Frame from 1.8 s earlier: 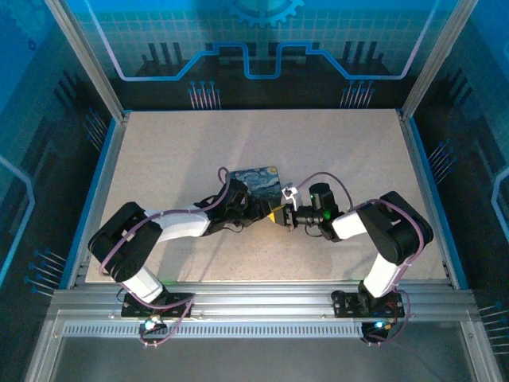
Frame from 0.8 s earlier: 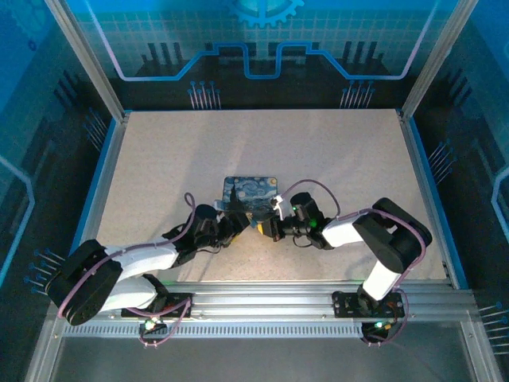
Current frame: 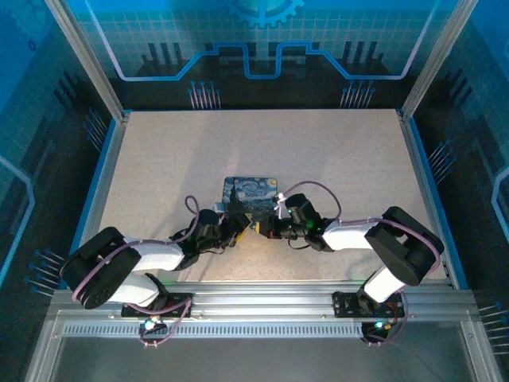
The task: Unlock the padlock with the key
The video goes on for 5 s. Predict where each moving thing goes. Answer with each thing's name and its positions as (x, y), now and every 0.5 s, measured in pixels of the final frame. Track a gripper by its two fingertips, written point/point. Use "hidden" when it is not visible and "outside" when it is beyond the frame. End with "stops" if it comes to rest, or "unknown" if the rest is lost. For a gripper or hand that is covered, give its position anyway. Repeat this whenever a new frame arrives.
robot's right gripper: (257, 227)/(258, 227) (256, 226)/(256, 226) (255, 226)/(256, 226) (254, 225)/(257, 227) (256, 222)/(263, 225) (261, 218)/(277, 214) (272, 218)/(293, 202) (268, 238)/(282, 209) (258, 255)/(265, 227) (252, 246)/(258, 229) (253, 239)/(256, 230)

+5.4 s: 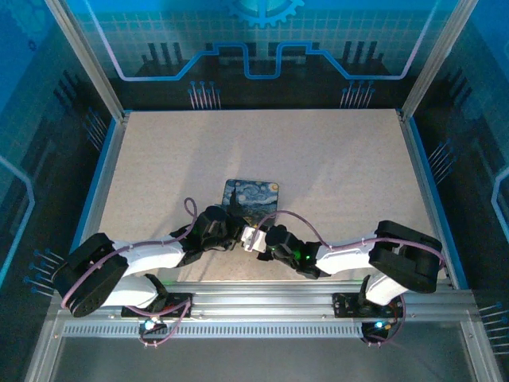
robot's left gripper: (248, 227)/(249, 225) (249, 227)/(249, 226) (248, 226)/(248, 224) (248, 225)/(249, 223) (248, 224)/(249, 222) (248, 223)/(249, 222) (248, 226)/(250, 220) (244, 231)/(250, 219) (234, 227)/(240, 213) (227, 229)/(235, 215) (226, 228)/(233, 214)
robot's right gripper: (251, 235)/(254, 228) (250, 232)/(252, 228) (251, 228)/(251, 228) (251, 227)/(251, 226) (251, 226)/(251, 226) (251, 226)/(251, 226) stops

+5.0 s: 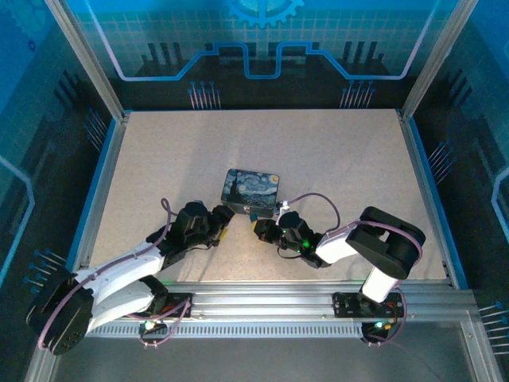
robot's left gripper: (226, 228)/(233, 214) (218, 227)/(227, 212) (209, 215)/(220, 198) (218, 194)/(233, 182) (221, 196)/(235, 187) (219, 208)/(233, 199) stops
robot's right gripper: (254, 224)/(255, 225) (258, 228)/(262, 229) (266, 216)/(275, 218) (266, 211)/(280, 214) (258, 208)/(274, 212) (257, 203)/(272, 205) (259, 209)/(272, 208) (254, 213)/(263, 212) (251, 214)/(259, 212) stops

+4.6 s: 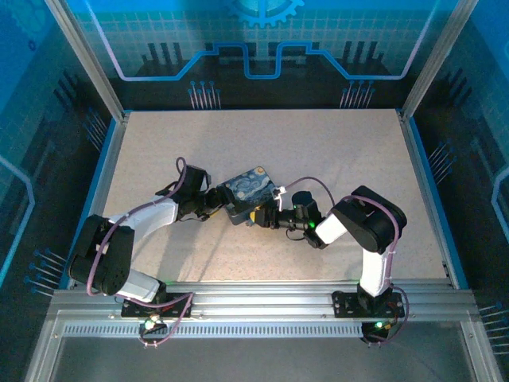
small blue padlock: (252, 219) (252, 220) (253, 220) (255, 220) (258, 219) (261, 216) (267, 216) (278, 226) (286, 238) (290, 246) (294, 255)
small silver key: (247, 224) (247, 225) (247, 226) (250, 226) (254, 225) (256, 222) (262, 223) (274, 234) (283, 246) (287, 255) (290, 264)
robot's left gripper: (218, 210)/(232, 201) (218, 211)/(232, 201) (218, 210)/(232, 201) (217, 213)/(231, 203) (217, 213)/(231, 203) (217, 213)/(232, 203) (210, 218)/(230, 205) (193, 206)/(216, 196) (186, 209)/(209, 200) stops
robot's right gripper: (251, 215)/(257, 213) (254, 215)/(257, 215) (256, 216)/(256, 216) (258, 216)/(259, 216) (262, 215)/(263, 215) (266, 211)/(266, 211) (271, 210)/(271, 210) (281, 218)/(282, 218) (295, 241)/(295, 241) (298, 250)/(298, 250) (295, 251)/(296, 251)

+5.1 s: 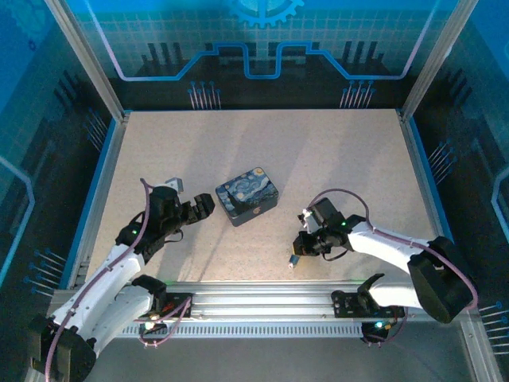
robot's left gripper: (185, 209)/(209, 200) (185, 209)/(209, 200) (185, 209)/(209, 200) (178, 196)/(204, 189) (158, 183)/(188, 178) (148, 191)/(177, 183) (151, 198)/(179, 191) (157, 187)/(185, 184) (164, 181)/(191, 181) (167, 182)/(194, 183) (163, 176)/(189, 175)
robot's right gripper: (294, 251)/(296, 251) (294, 251)/(296, 251) (295, 247)/(299, 248) (307, 219)/(315, 219) (325, 195)/(348, 194) (333, 194)/(361, 192) (331, 188)/(357, 185) (325, 185)/(350, 180) (325, 180)/(351, 174) stops

